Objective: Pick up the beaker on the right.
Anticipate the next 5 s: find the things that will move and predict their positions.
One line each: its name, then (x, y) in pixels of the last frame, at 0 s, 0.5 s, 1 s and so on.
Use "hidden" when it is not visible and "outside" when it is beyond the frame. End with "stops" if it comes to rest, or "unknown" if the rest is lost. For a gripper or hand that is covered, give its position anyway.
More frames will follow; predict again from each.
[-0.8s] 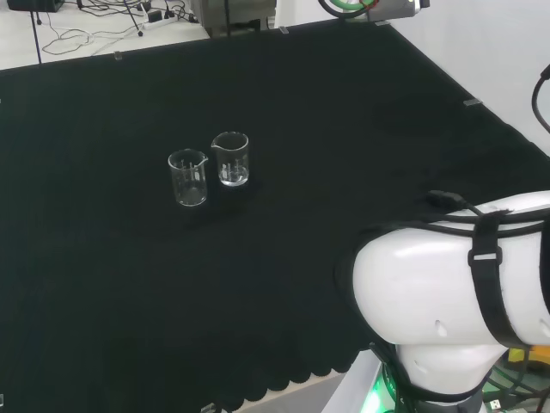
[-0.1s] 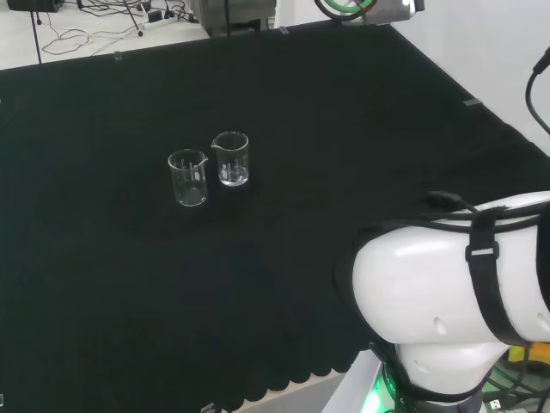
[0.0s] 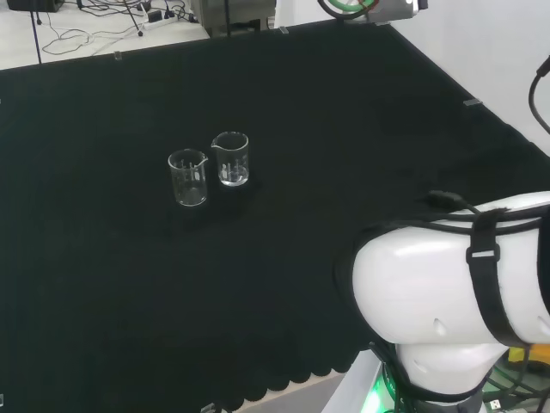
robot's hand: outside outside outside (285, 20) (273, 62) (264, 91) (251, 99) (245, 122) (245, 129) (242, 132) (239, 136)

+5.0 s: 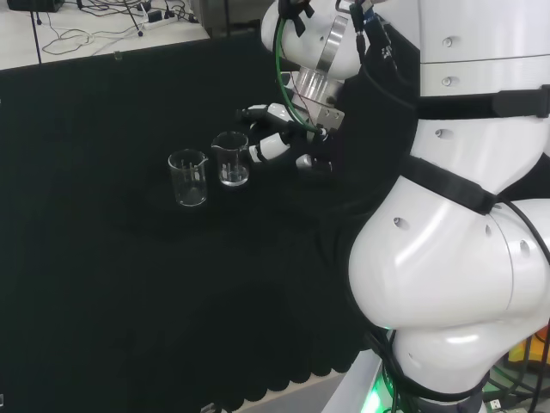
robot's hand: (239, 136) (238, 141) (237, 141) (232, 143) (227, 145) (229, 146) (230, 145) (226, 146) (225, 146) (221, 146) (218, 150)

